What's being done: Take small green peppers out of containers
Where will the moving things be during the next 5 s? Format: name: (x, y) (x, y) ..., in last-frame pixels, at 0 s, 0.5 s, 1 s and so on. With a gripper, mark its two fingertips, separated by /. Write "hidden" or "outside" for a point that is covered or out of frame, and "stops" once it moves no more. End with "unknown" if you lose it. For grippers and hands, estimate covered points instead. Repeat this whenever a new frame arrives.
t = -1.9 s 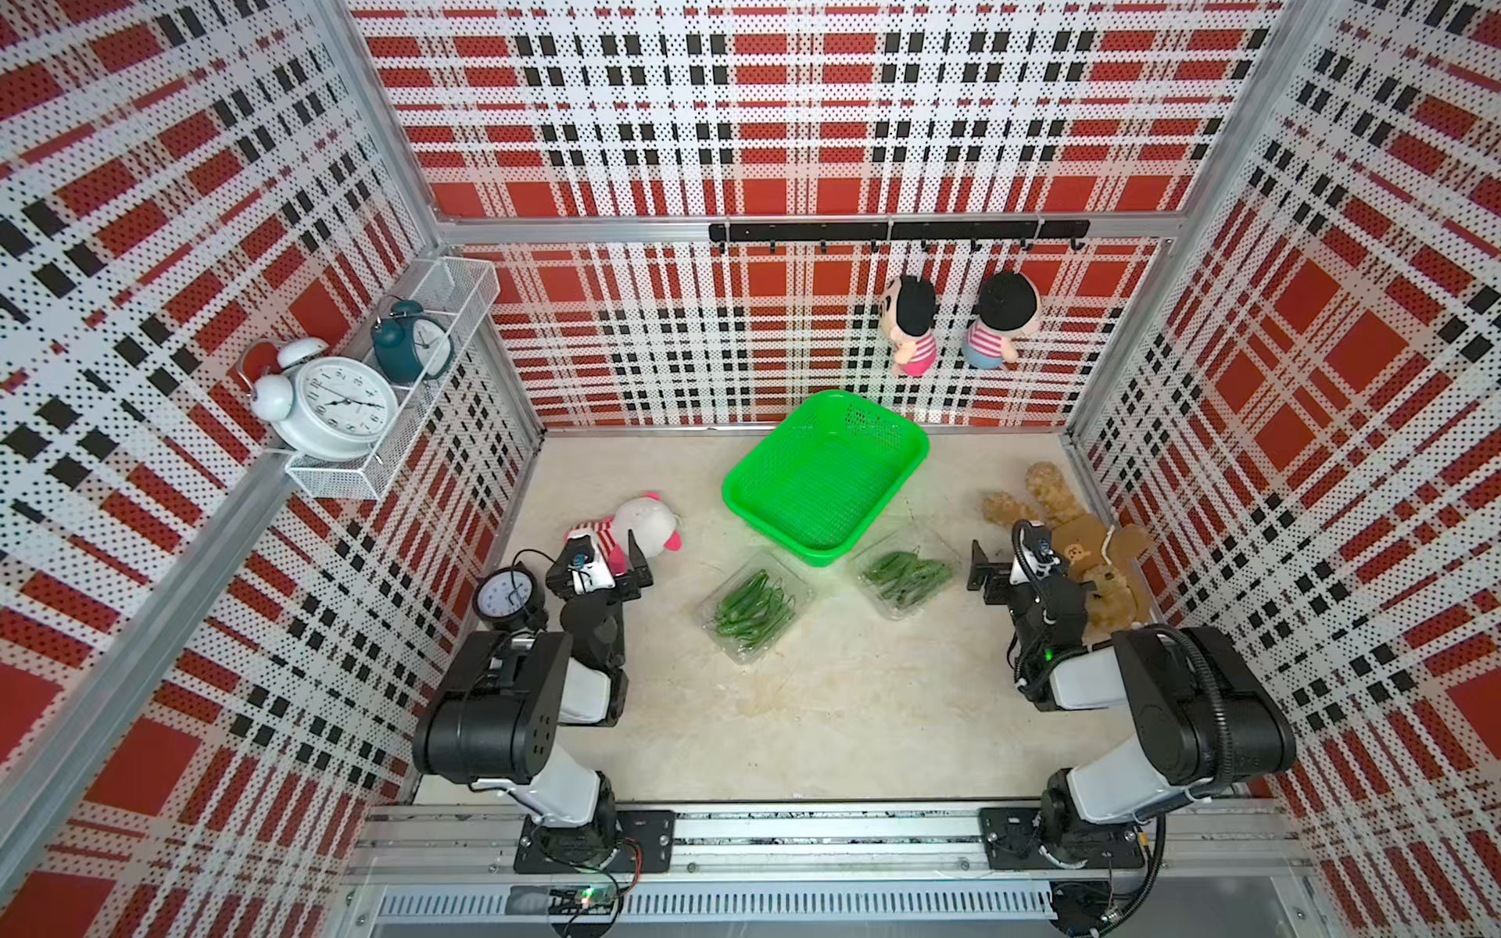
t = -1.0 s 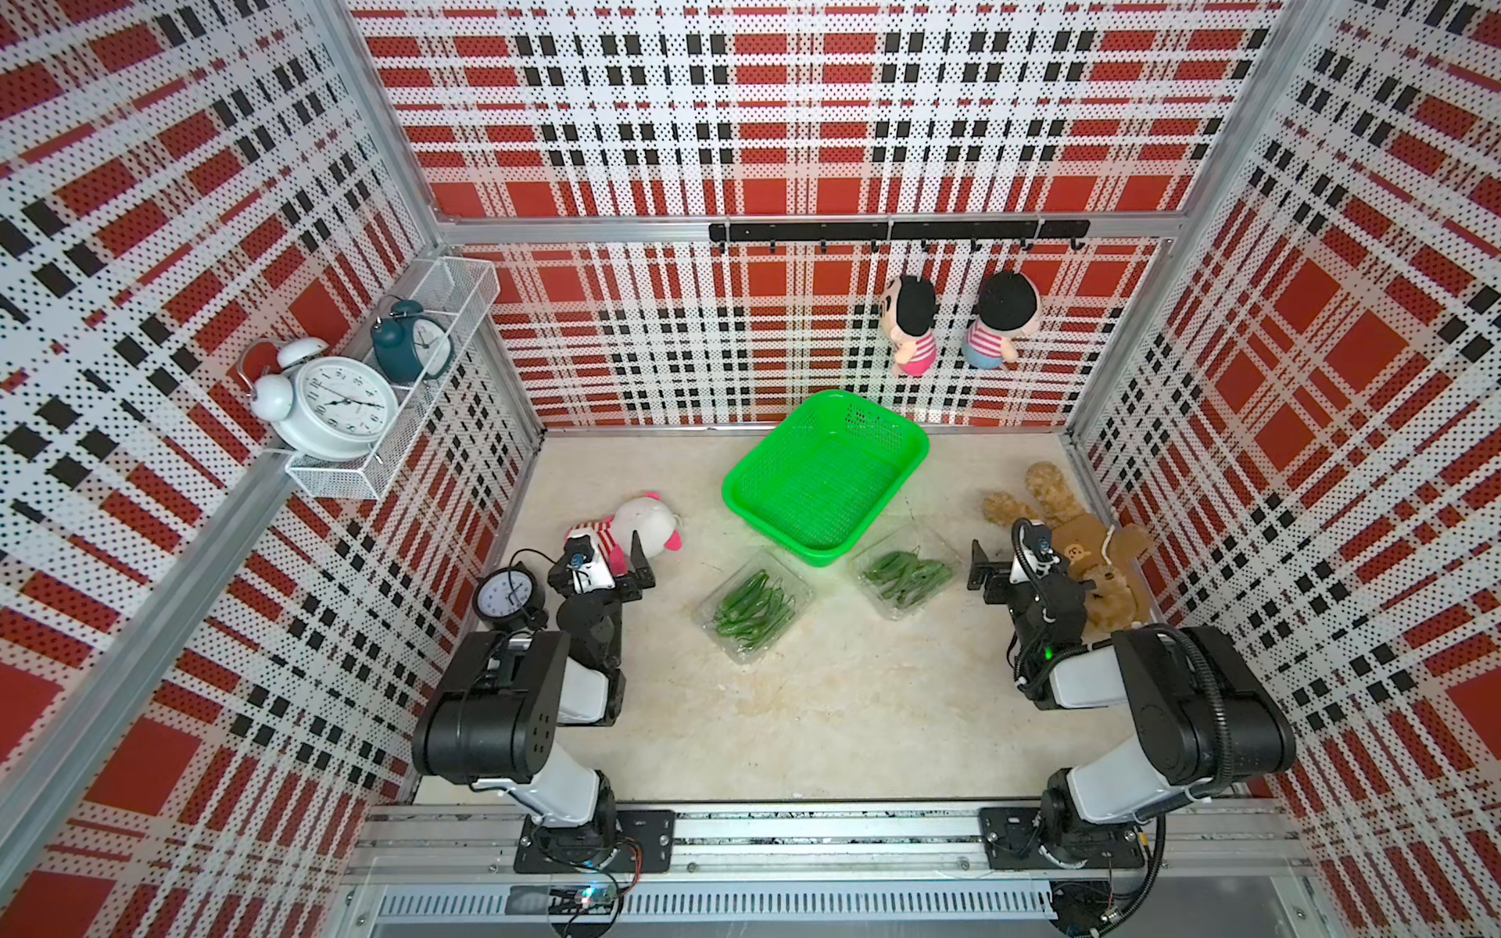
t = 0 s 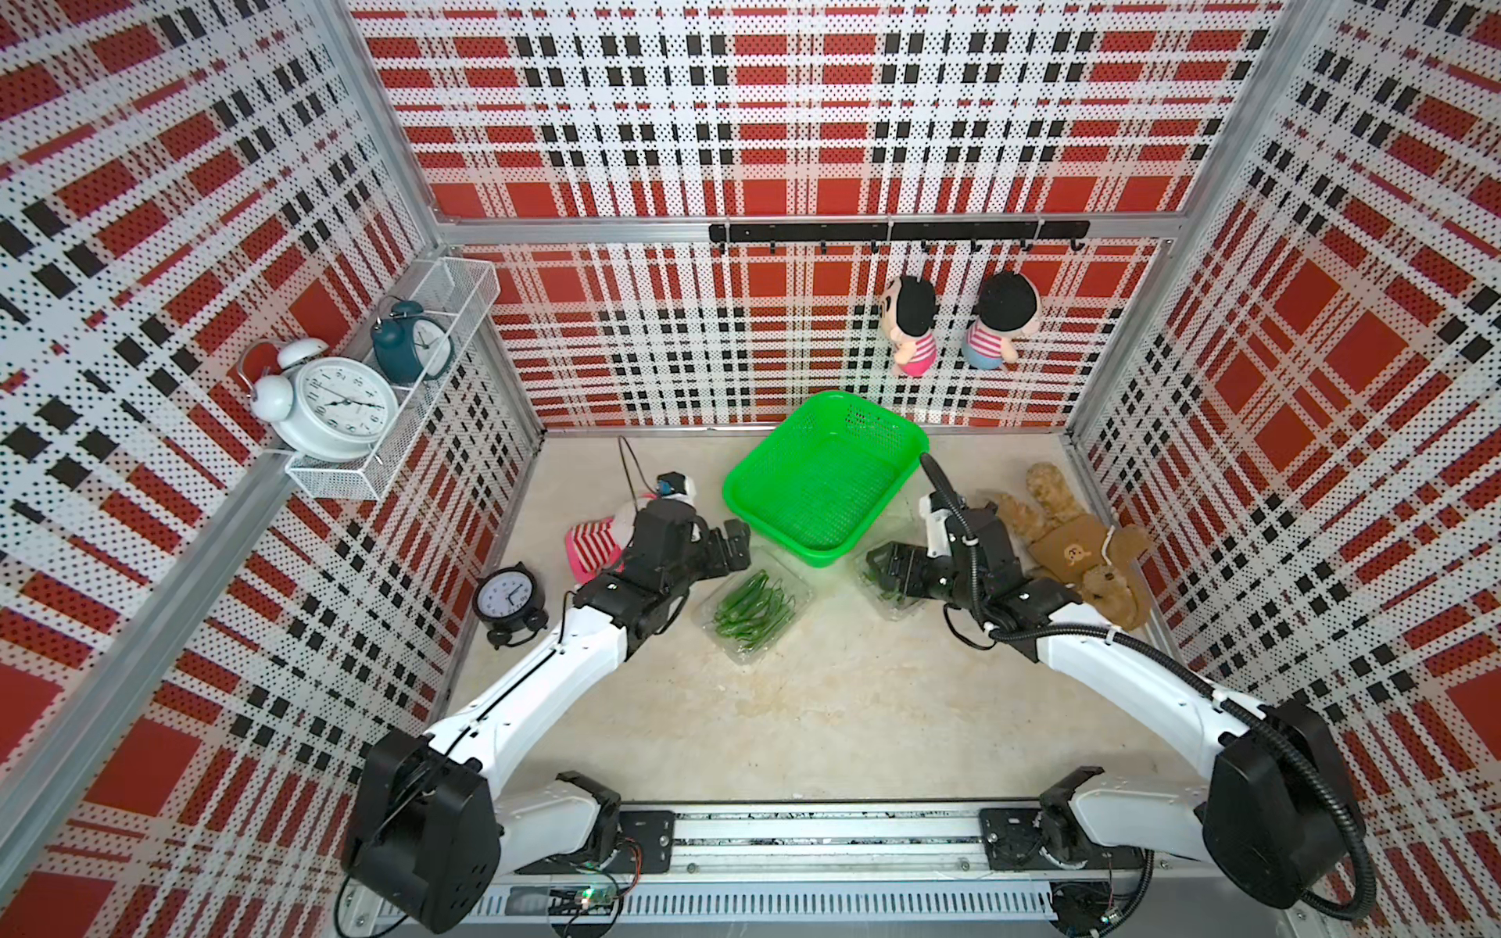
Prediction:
clear plastic clamshell container: (755, 607) (755, 607) (763, 612) (776, 619) (774, 618) (772, 617) (773, 618) (776, 621) (778, 621) (781, 620) (790, 631)
bunch of small green peppers: (750, 605) (750, 605) (756, 614) (769, 621) (767, 620) (765, 619) (766, 621) (769, 623) (771, 624) (773, 622) (786, 635)
bunch of small green peppers: (746, 600) (746, 600) (751, 609) (764, 617) (762, 617) (761, 617) (761, 618) (764, 621) (766, 620) (769, 617) (781, 631)
bunch of small green peppers: (748, 612) (748, 612) (754, 621) (767, 628) (765, 627) (763, 626) (764, 628) (766, 630) (769, 629) (771, 627) (783, 640)
robot's left gripper: (689, 540)/(743, 528) (678, 573)/(726, 564) (738, 582)/(777, 587) (747, 585)/(789, 593) (740, 582)/(787, 589) (745, 586)/(791, 593) (747, 585)/(794, 593) (748, 590)/(794, 598) (748, 582)/(798, 590) (760, 567)/(809, 578) (763, 584)/(812, 599)
robot's right gripper: (871, 555)/(913, 561) (815, 607)/(847, 616) (816, 643)/(835, 652) (818, 656)/(833, 664) (806, 630)/(819, 637) (810, 625)/(824, 632) (802, 616)/(815, 625) (805, 618)/(817, 626) (820, 624)/(837, 633) (833, 639)/(851, 648) (834, 639)/(856, 649)

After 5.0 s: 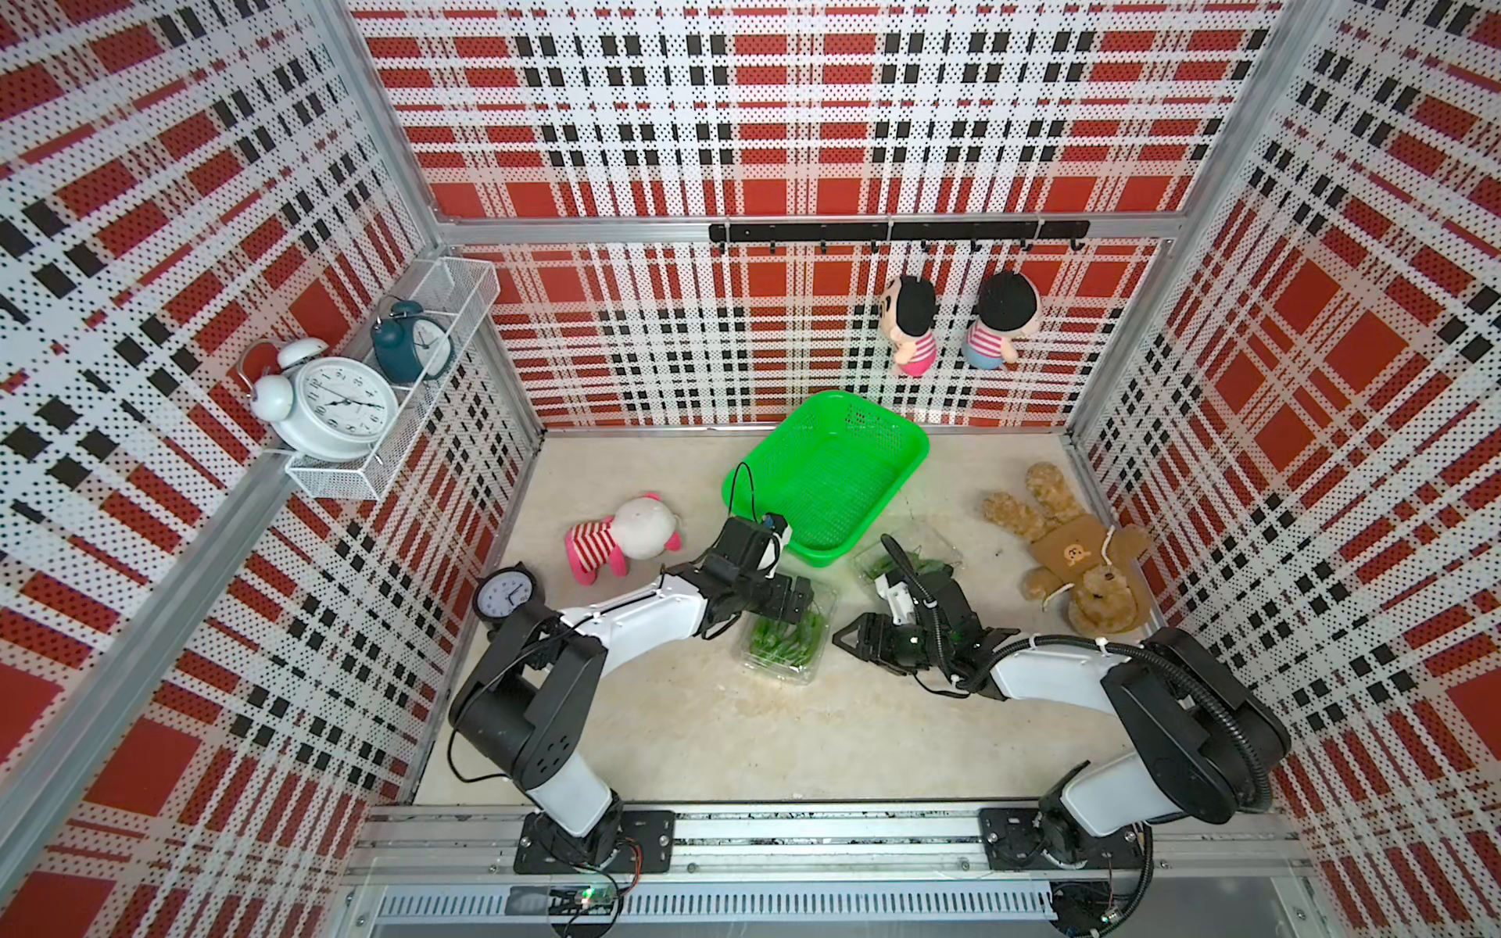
robot's left gripper: (763, 584)/(812, 599) (765, 584)/(815, 595) (760, 587)/(812, 598) (761, 586)/(812, 594) (764, 585)/(815, 591) (773, 585)/(823, 593) (779, 586)/(827, 593) (768, 583)/(821, 592) (734, 550)/(793, 560) (793, 610)/(854, 636) (786, 653)/(846, 682)
robot's right gripper: (834, 639)/(856, 649) (816, 639)/(830, 647) (824, 670)/(843, 681) (825, 665)/(840, 674) (821, 657)/(833, 667) (819, 650)/(829, 660) (824, 643)/(831, 651) stops

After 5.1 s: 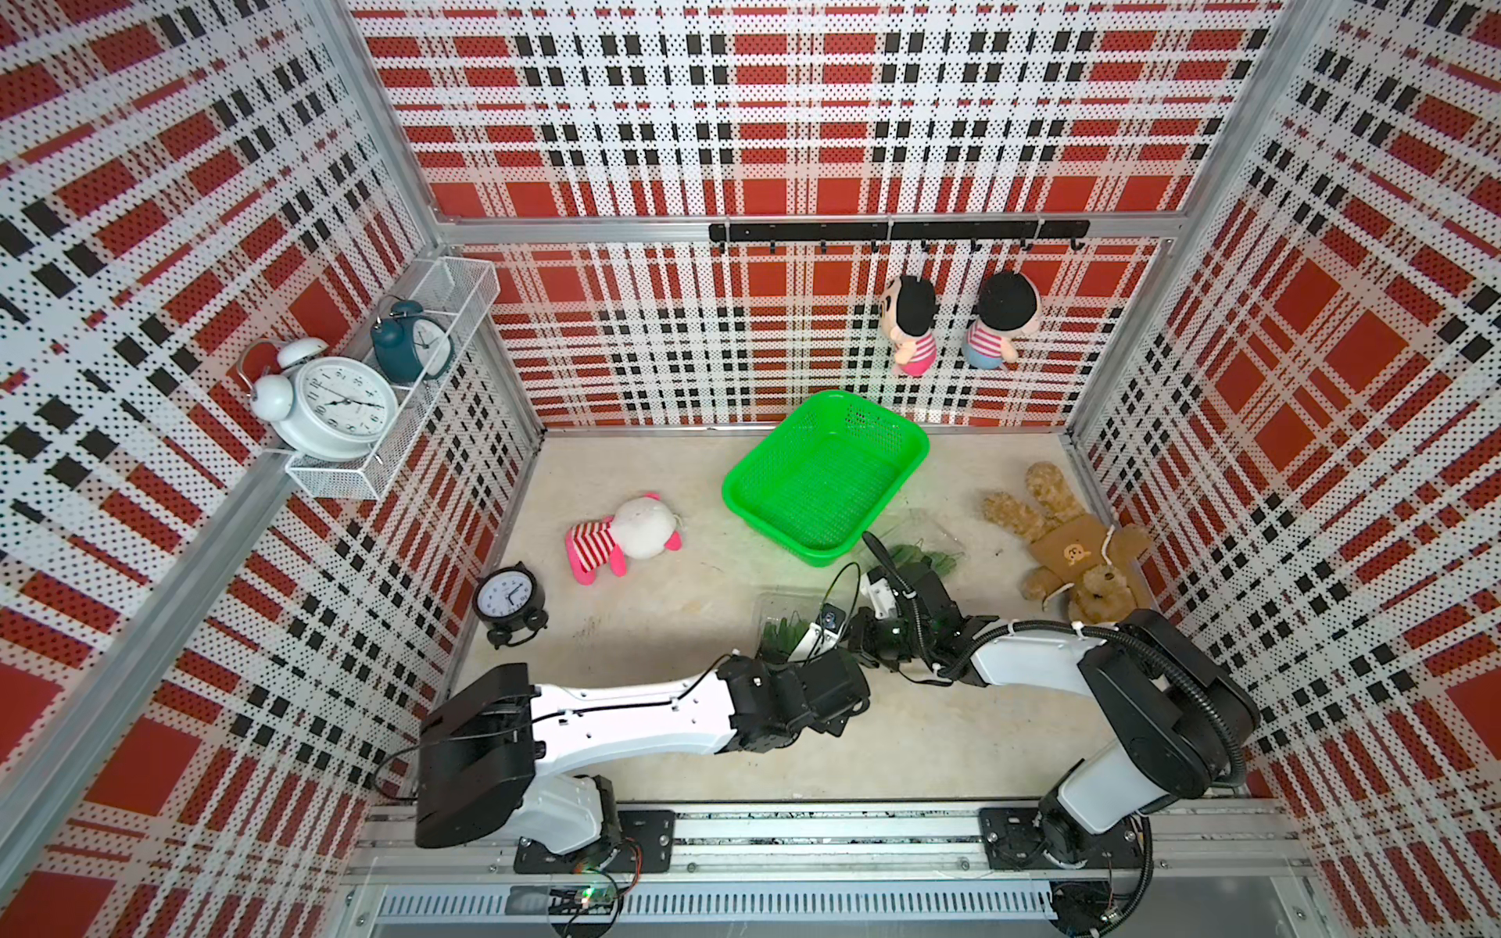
robot's left gripper: (783, 657)/(842, 687) (780, 652)/(832, 679) (772, 642)/(822, 666) (760, 627)/(810, 649) (727, 615)/(782, 637) (665, 571)/(732, 573) (732, 589)/(793, 597) (758, 626)/(806, 630) (763, 646)/(801, 656) (777, 649)/(794, 657) (793, 630)/(800, 633)
robot's right gripper: (826, 643)/(829, 645) (828, 646)/(831, 648) (833, 649)/(836, 651) (836, 648)/(839, 649) (842, 650)/(844, 651) (836, 644)/(854, 650) (839, 620)/(870, 627) (827, 617)/(862, 621) (831, 630)/(866, 634) stops

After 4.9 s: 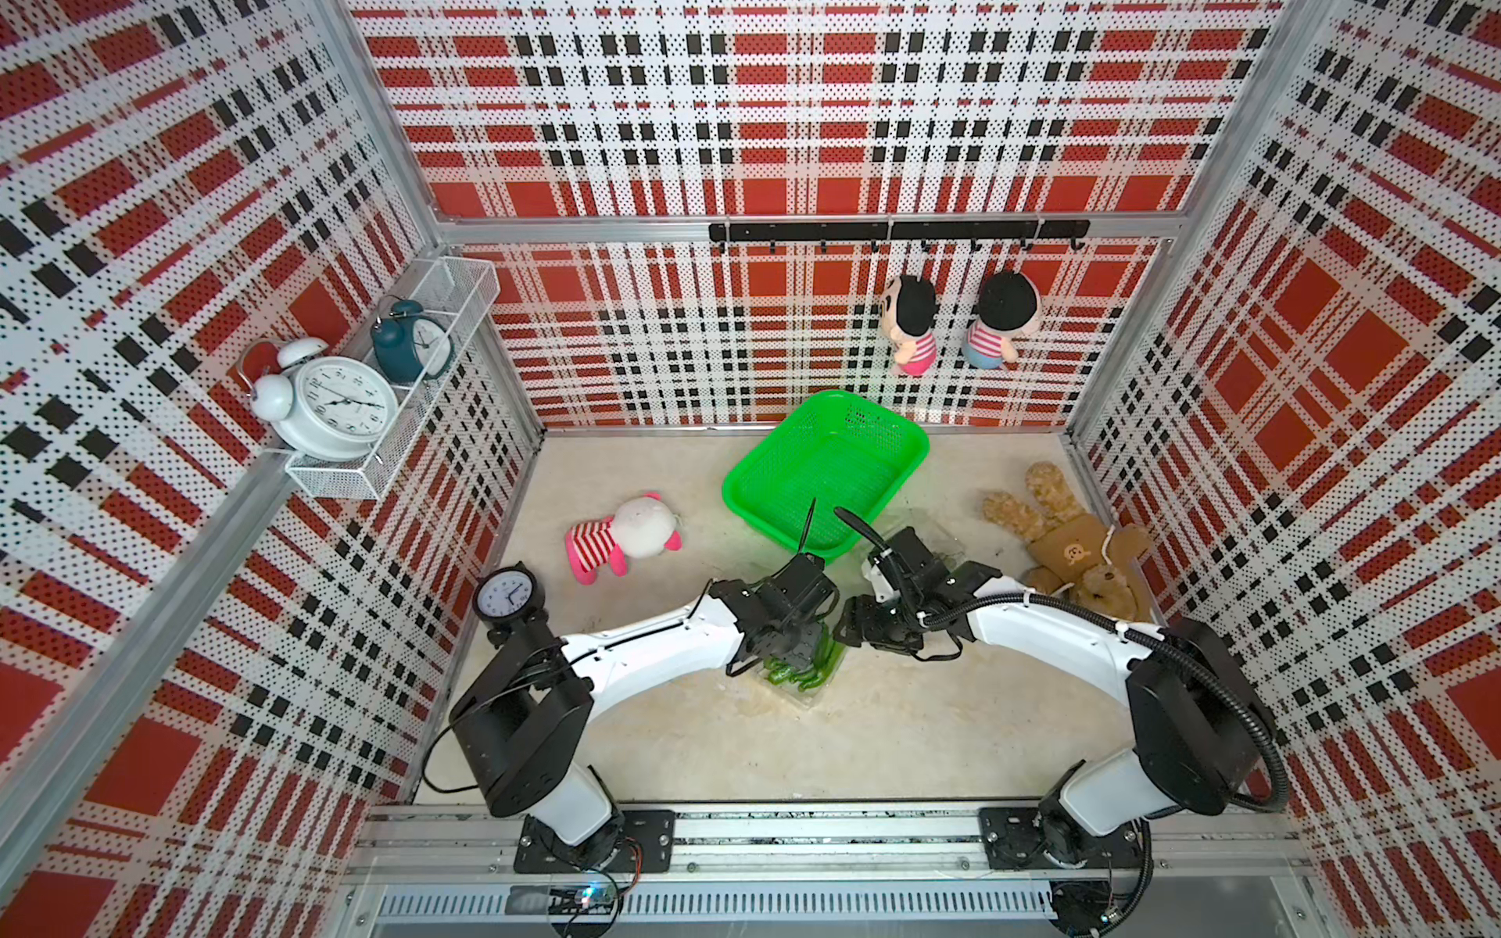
bunch of small green peppers: (802, 652) (800, 572) (816, 477) (818, 503) stops
robot's left gripper: (791, 635)/(799, 638) (781, 564)/(789, 566) (807, 481)/(813, 482) (806, 508)/(830, 509) (792, 464)/(846, 470) (788, 620)/(837, 628) (800, 657)/(831, 663) (811, 660)/(822, 663) (820, 649)/(825, 651) (801, 602)/(807, 603) (793, 512)/(799, 514)
robot's right gripper: (835, 636)/(870, 642) (830, 625)/(865, 631) (828, 623)/(863, 630) (830, 620)/(865, 627) (836, 618)/(872, 623) (854, 601)/(889, 609) (863, 620)/(898, 630) (862, 619)/(896, 629) (857, 614)/(892, 624) (852, 607)/(887, 617) (842, 596)/(877, 606)

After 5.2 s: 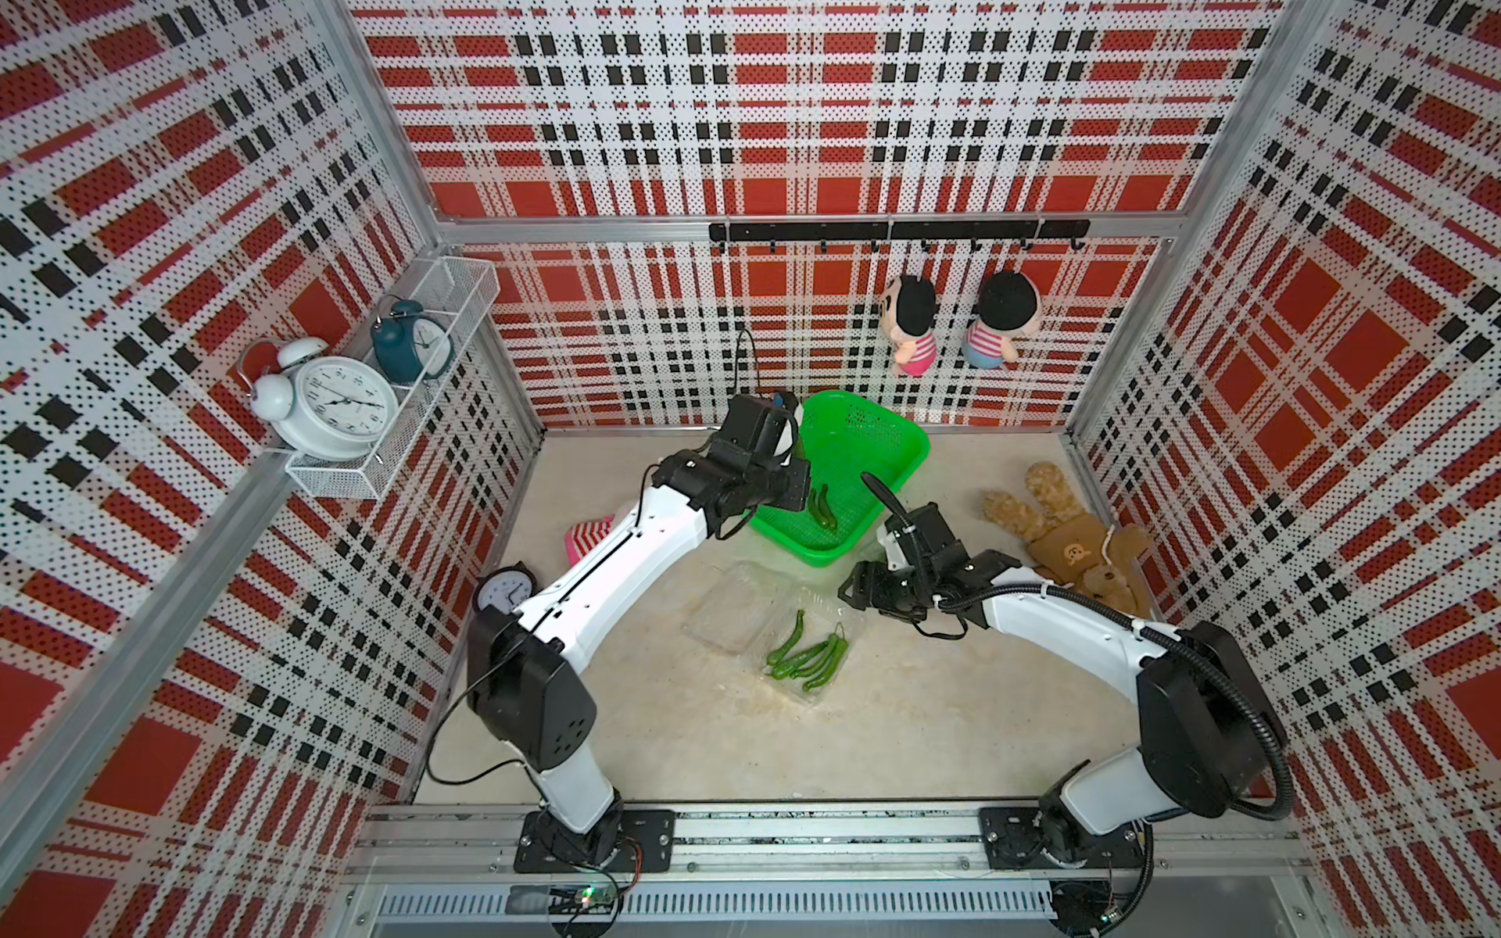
robot's left gripper: (797, 479)/(802, 480) (811, 483)/(816, 483) (784, 497)/(834, 499) (766, 492)/(825, 501) (774, 646)/(811, 659) (783, 660)/(815, 672) (789, 668)/(806, 675) (812, 665)/(814, 666) (811, 652)/(812, 653) (780, 640)/(813, 654) (788, 640)/(818, 653)

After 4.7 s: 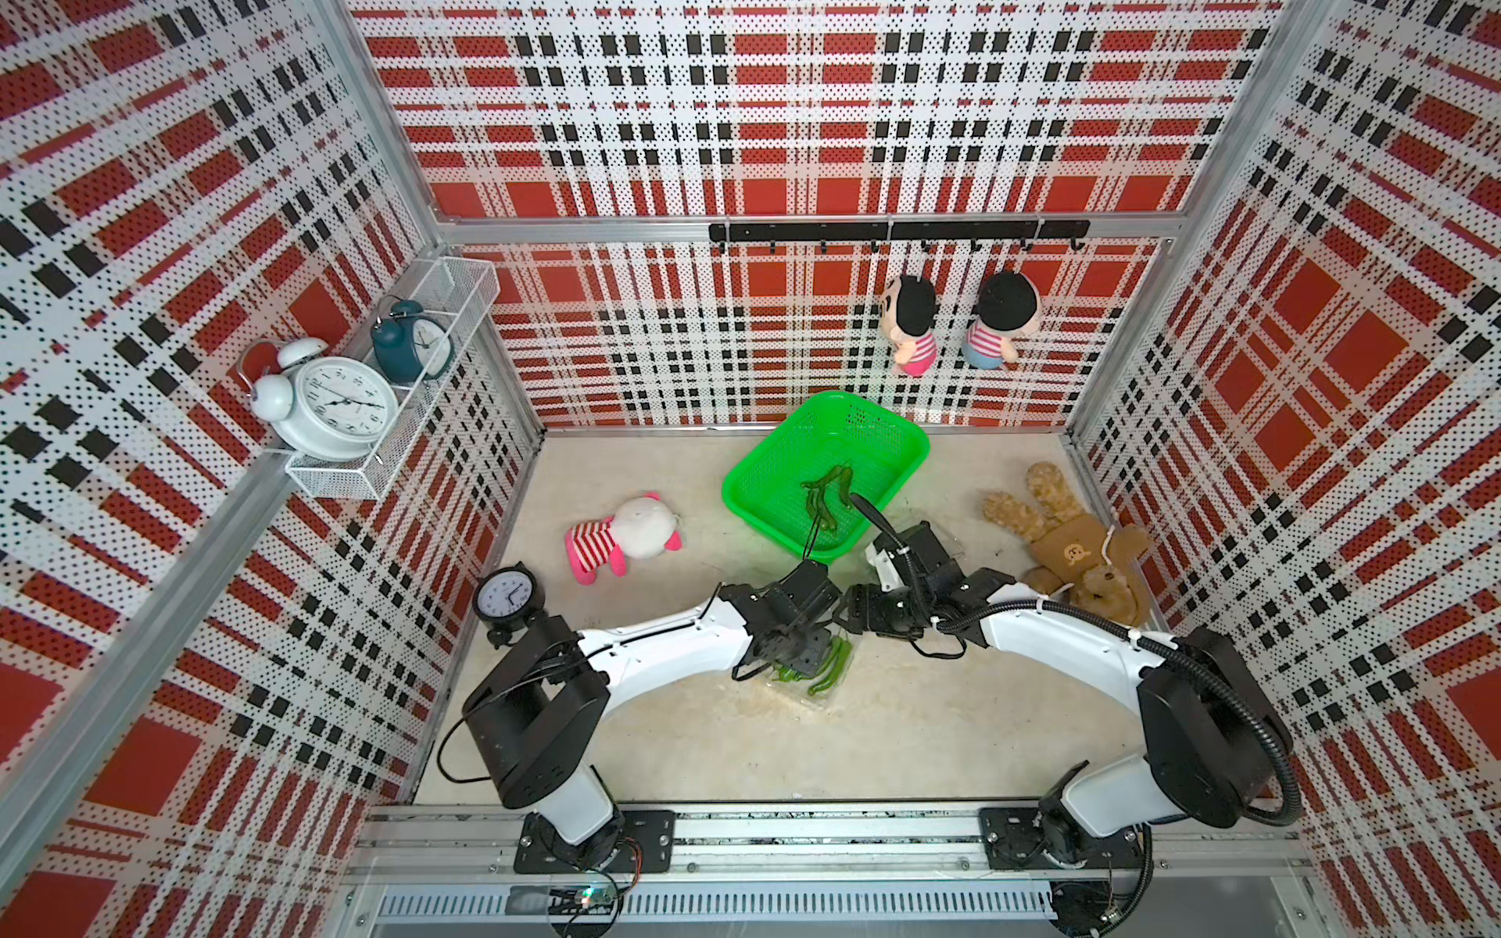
bunch of small green peppers: (800, 659) (800, 659) (800, 659) (801, 662) (802, 656) (802, 643) hidden (810, 503) (804, 514) stops
robot's left gripper: (786, 639)/(817, 652) (785, 641)/(816, 655) (784, 645)/(817, 661) (799, 658)/(816, 667) (803, 658)/(815, 664) (804, 615)/(813, 619) (795, 499)/(804, 501) (817, 497)/(824, 498) (784, 496)/(832, 505) (804, 511)/(859, 527) (770, 643)/(819, 655)

